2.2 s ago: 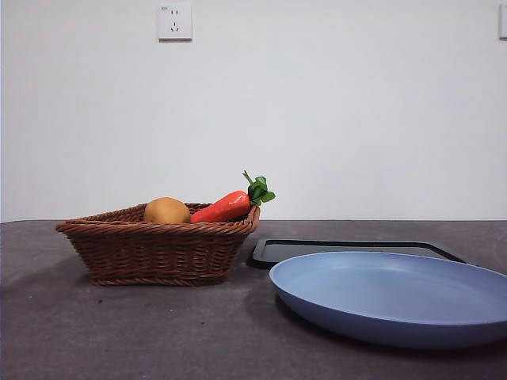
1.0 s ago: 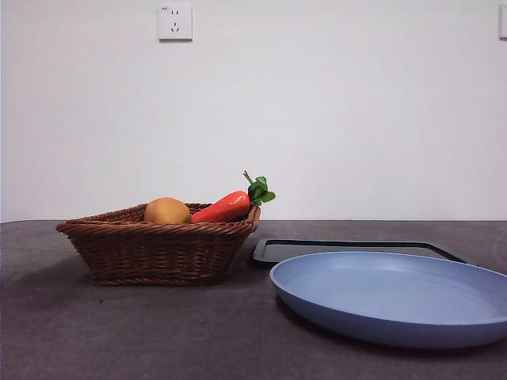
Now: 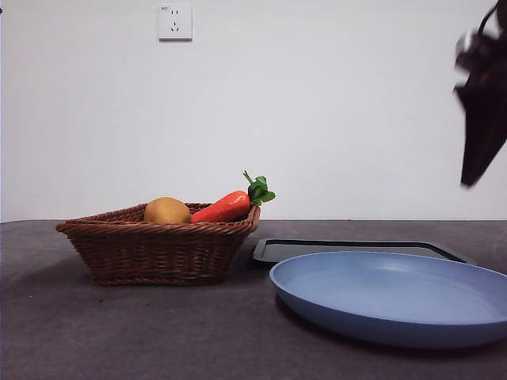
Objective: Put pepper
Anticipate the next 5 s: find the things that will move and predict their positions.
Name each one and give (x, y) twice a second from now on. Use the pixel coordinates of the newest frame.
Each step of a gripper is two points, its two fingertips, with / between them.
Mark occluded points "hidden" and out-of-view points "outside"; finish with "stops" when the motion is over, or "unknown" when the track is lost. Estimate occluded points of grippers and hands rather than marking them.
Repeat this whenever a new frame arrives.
blue plate: (398, 299) (398, 299) (404, 272) (411, 221) (416, 101) (421, 93) (421, 93) (421, 93) (421, 93) (420, 95) (331, 158)
green pepper: hidden hidden hidden hidden hidden hidden hidden hidden hidden (174, 184) (256, 68)
left gripper: outside outside outside (53, 66)/(91, 32) (154, 161)/(193, 157) (169, 237)/(205, 235) (170, 249)/(207, 246) (171, 251)/(194, 248) (174, 225)/(192, 222) (179, 191)/(195, 188) (262, 73)/(282, 66)
right gripper: (466, 187)/(505, 204) (453, 263)/(495, 273) (470, 247)/(495, 255) (491, 197)/(499, 205) (505, 85)/(505, 93) outside outside outside outside outside (411, 162)/(419, 167)

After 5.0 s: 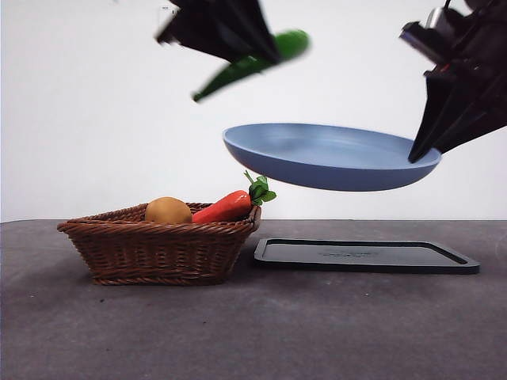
blue plate: (331, 157) (334, 180) (339, 171) (369, 186) (370, 215) (365, 242) stops
green pepper: (253, 64) (309, 162) (313, 157) (373, 175) (376, 207) (369, 237) stops
left gripper: (260, 69)/(280, 62) (310, 169)/(330, 168) (307, 161)/(334, 158) (293, 60)/(320, 43) outside outside outside outside outside outside outside
right gripper: (411, 161)/(419, 166) (415, 169)/(422, 174) (423, 169)/(430, 176) (451, 184)/(458, 190) (445, 214)/(451, 220) (431, 241)/(441, 247) (436, 201)/(461, 211) (460, 54)/(486, 67) outside outside outside

